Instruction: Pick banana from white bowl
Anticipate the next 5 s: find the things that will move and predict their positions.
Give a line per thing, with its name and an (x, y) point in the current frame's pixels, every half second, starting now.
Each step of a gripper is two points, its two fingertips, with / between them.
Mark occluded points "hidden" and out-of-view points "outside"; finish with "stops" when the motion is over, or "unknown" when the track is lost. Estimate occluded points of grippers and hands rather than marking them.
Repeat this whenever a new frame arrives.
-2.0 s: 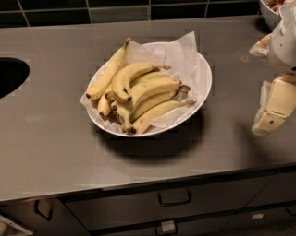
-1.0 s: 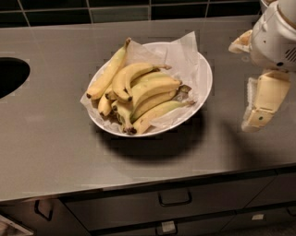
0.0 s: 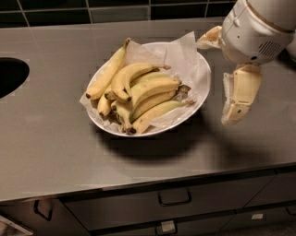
robot gripper with cream fingers: (197, 45)/(226, 123) (157, 31)/(196, 103) (107, 21)/(154, 84) (105, 19)/(152, 83) (107, 28)/(152, 90) (109, 40)/(150, 97) (110, 53)/(146, 101) (109, 50)/(144, 94) (107, 46)/(137, 83) (108, 51)/(137, 86) (109, 56)/(136, 88)

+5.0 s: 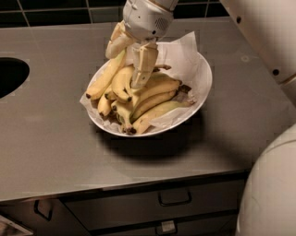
curved yellow banana: (130, 76) (129, 76) (127, 76) (122, 75) (116, 71) (117, 72) (117, 73) (118, 75) (120, 77) stops
robot gripper with cream fingers: (109, 56)/(136, 88) (107, 58)/(132, 87) (105, 57)/(129, 86) (105, 62)/(119, 77) (105, 65)/(109, 69) (105, 66)/(110, 69) (105, 66)/(110, 70) (102, 59)/(115, 75) (99, 52)/(121, 81) (99, 50)/(123, 84) (104, 59)/(118, 79)

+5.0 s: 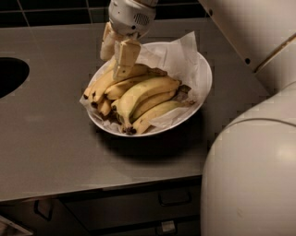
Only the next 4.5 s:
curved yellow banana: (121, 78) (121, 78) (121, 78) (121, 78) (121, 78) (119, 76) (117, 74) (118, 74) (120, 74) (124, 69)
robot gripper with cream fingers: (104, 59)/(118, 79) (107, 60)/(120, 80) (109, 61)/(120, 80) (111, 64)/(120, 82) (112, 66)/(121, 83) (111, 67)/(117, 80) (110, 67)/(115, 80) (111, 65)/(116, 79) (114, 61)/(118, 77) (118, 55)/(121, 74)

